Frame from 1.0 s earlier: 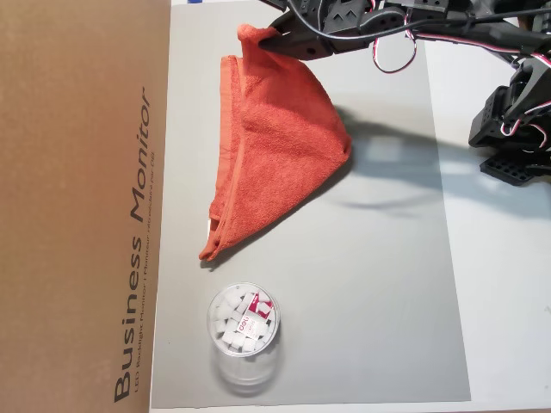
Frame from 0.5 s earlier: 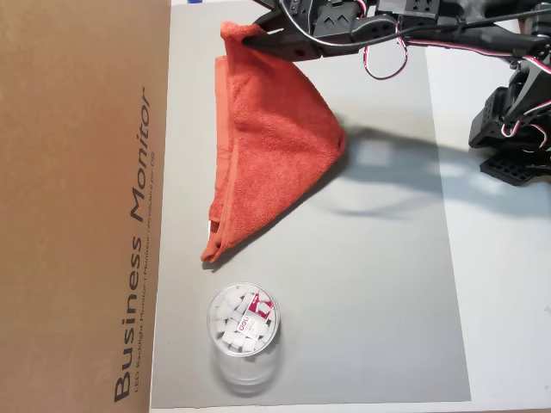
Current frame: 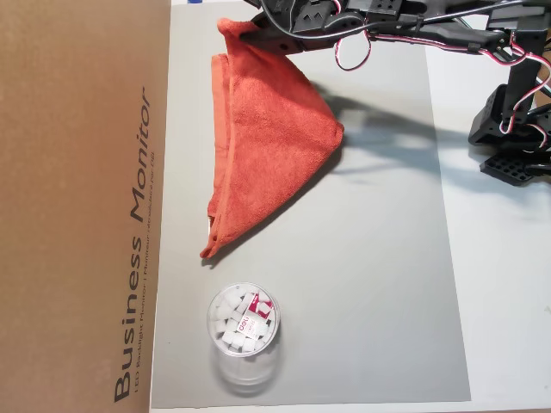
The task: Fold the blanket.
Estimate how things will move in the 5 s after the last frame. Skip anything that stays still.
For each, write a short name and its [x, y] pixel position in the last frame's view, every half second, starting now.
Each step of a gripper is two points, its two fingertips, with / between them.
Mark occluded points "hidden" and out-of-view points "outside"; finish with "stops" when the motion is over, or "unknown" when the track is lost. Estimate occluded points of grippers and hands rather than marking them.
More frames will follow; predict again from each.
gripper: [239, 33]/[240, 32] [233, 48]/[233, 47] [231, 58]/[232, 56] [225, 52]/[231, 36] [236, 36]/[245, 29] [252, 28]/[260, 23] outside outside [270, 16]/[270, 16] [294, 49]/[294, 49] [333, 69]/[334, 69]

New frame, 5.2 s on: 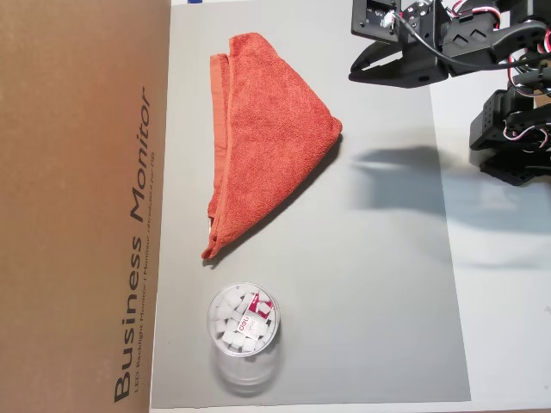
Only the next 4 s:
gripper: [347, 74]/[347, 74] [374, 101]/[374, 101] [386, 124]/[386, 124] [389, 136]/[389, 136] [388, 143]/[388, 143] [388, 147]/[388, 147] [397, 150]/[397, 150] [407, 153]/[407, 152] [407, 152]/[407, 152]

